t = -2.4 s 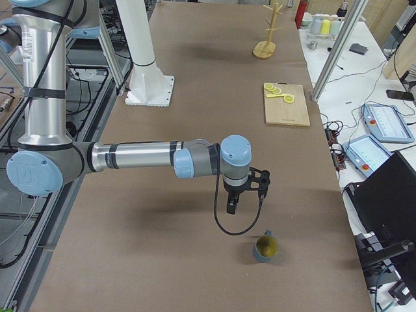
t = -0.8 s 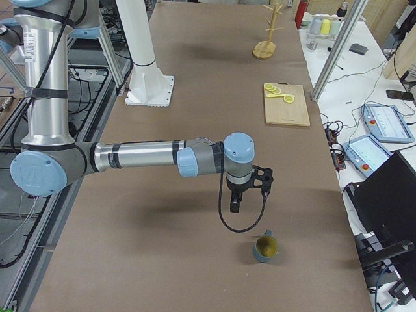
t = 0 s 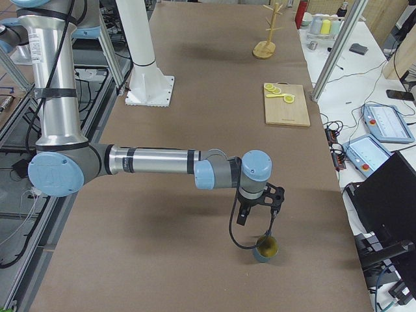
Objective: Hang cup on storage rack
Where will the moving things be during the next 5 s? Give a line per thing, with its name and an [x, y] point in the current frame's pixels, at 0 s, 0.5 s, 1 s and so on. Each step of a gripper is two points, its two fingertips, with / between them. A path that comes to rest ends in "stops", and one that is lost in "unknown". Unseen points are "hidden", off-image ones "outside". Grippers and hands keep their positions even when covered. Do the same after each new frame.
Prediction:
blue cup with yellow interior: [265, 248] [265, 248] [265, 248] [265, 248] [265, 248] [265, 248] [266, 247] [277, 245] [292, 200] [298, 156] [271, 122]
robot's right gripper: [249, 199]/[242, 221] [259, 219]/[249, 240] [269, 241]/[257, 262] [272, 247]/[259, 267] [269, 249]/[257, 269] [265, 252]/[253, 272] [263, 256]/[257, 267] [273, 251]/[272, 253] [310, 217]/[309, 218] [297, 154]/[297, 155] [265, 102]/[266, 102]

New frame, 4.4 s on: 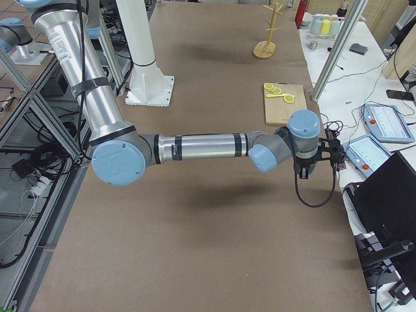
blue cup with yellow interior: [305, 164] [277, 130] [249, 96] [233, 86] [226, 86] [225, 87] stops
robot's right gripper: [305, 170]/[305, 171] [272, 110]/[272, 111] [250, 92]/[250, 92] [234, 90]/[234, 90] [228, 88]/[228, 89] [227, 90]/[228, 91] [226, 91]/[226, 91] [226, 91]/[226, 92] [225, 88]/[227, 93] [228, 78]/[232, 89] [238, 77]/[241, 89]

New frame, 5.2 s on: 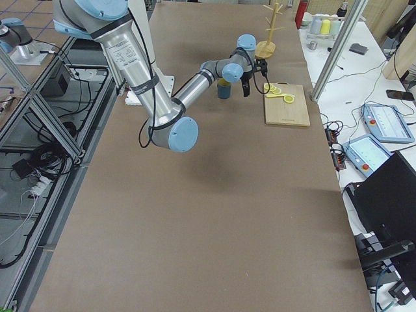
blue cup with yellow interior: [224, 88] [224, 88] [224, 88] [224, 88] [224, 88] [224, 88] [224, 88] [224, 88] [228, 83] [242, 69] [263, 49]
robot's left gripper: outside outside [244, 14]/[236, 16] [239, 40]/[231, 43] [232, 62]/[223, 66] [227, 71]/[217, 75] [225, 79]/[216, 83] [224, 82]/[217, 85] [222, 82]/[220, 83] [238, 68]/[237, 69] [257, 47]/[257, 47]
robot's right gripper: [243, 84]/[246, 97] [257, 111]/[258, 126] [265, 149]/[268, 166] [258, 179]/[261, 197] [253, 192]/[252, 213] [253, 195]/[250, 216] [254, 194]/[250, 215] [255, 192]/[252, 213] [256, 190]/[252, 211] [255, 188]/[252, 208] [250, 188]/[245, 208]

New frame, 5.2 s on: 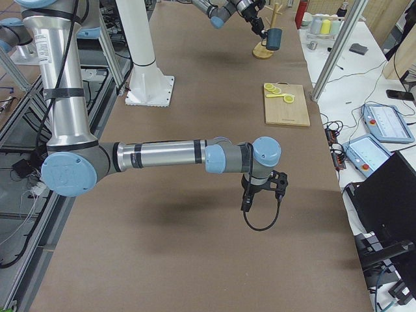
blue cup with yellow interior: [274, 39] [281, 25] [287, 12] [286, 10] [282, 11] [282, 12] [282, 13] [282, 14] [281, 15] [279, 17] [278, 18]
robot's left gripper: [265, 40]/[266, 38] [280, 22]/[281, 19] [281, 11]/[282, 8] [275, 12]/[276, 8] [273, 13]/[274, 9] [274, 14]/[275, 10] [275, 14]/[275, 11] [274, 15]/[275, 11] [274, 17]/[275, 14] stops

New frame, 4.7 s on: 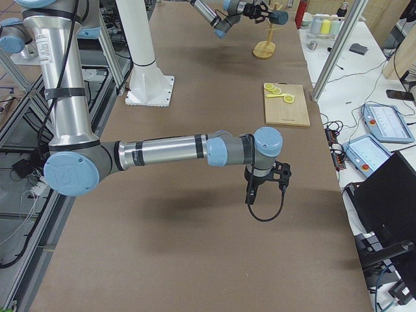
robot's left gripper: [272, 19]/[273, 15] [271, 19]/[272, 16] [270, 20]/[272, 15] [267, 25]/[271, 10] [267, 24]/[271, 9] [261, 16]/[265, 1] [257, 8]/outside outside outside outside outside
robot's right gripper: [252, 180]/[249, 201] [252, 180]/[249, 201] [252, 180]/[249, 201] [252, 180]/[248, 201] [252, 180]/[248, 201] [251, 180]/[248, 201] [249, 184]/[245, 204] [244, 189]/[239, 209] stops

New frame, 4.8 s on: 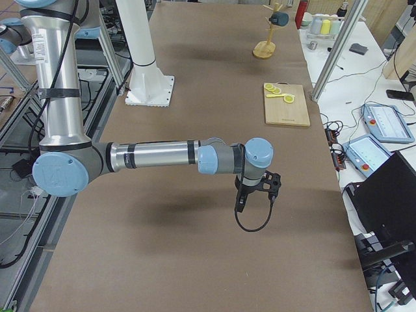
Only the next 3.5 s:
robot's left gripper: outside outside outside outside outside stops

